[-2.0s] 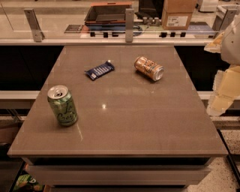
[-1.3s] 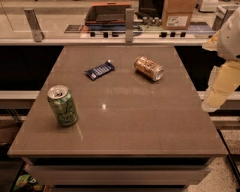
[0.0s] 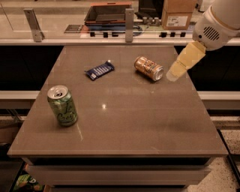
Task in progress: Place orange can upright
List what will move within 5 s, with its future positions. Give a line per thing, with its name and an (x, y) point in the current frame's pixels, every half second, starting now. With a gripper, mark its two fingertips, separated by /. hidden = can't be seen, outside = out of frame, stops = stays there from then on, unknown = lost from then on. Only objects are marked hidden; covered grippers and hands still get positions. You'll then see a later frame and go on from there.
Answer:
robot gripper: (170, 79)/(196, 38) (166, 71)/(194, 37) (159, 66)/(187, 38) (151, 64)/(179, 40) (144, 68)/(175, 45) (141, 70)/(174, 49) (139, 69)/(174, 50) (137, 68)/(173, 50) (136, 69)/(171, 52) (135, 70)/(170, 54) (134, 71)/(167, 56)

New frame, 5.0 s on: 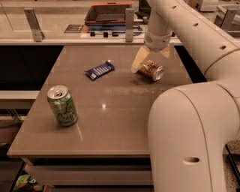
orange can: (149, 69) (149, 69) (149, 68) (148, 67) (148, 67) (147, 66) (149, 65) (153, 64) (157, 64) (160, 62) (162, 57)
robot gripper: (134, 71)/(167, 56) (133, 72)/(162, 59) (136, 73)/(155, 62) (135, 71)/(153, 62) (135, 71)/(152, 61) (135, 70)/(151, 61) (135, 69)/(153, 60) (139, 68)/(157, 59) (143, 67)/(162, 57) (144, 64)/(163, 54) (146, 58)/(164, 47)

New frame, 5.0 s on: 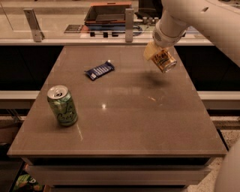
orange can: (162, 57) (166, 50) (169, 44) (167, 41) (163, 39) (157, 41) (151, 45) (149, 49) (149, 52) (149, 55) (149, 57)
robot gripper: (146, 58)/(164, 47) (150, 49)/(167, 39) (154, 43)/(168, 33) (153, 40)/(165, 29) (150, 38)/(160, 27) (144, 41)/(155, 29) (139, 45)/(151, 32) (138, 49)/(150, 36) (138, 52)/(151, 39) (139, 54)/(152, 42) (140, 54)/(153, 44)

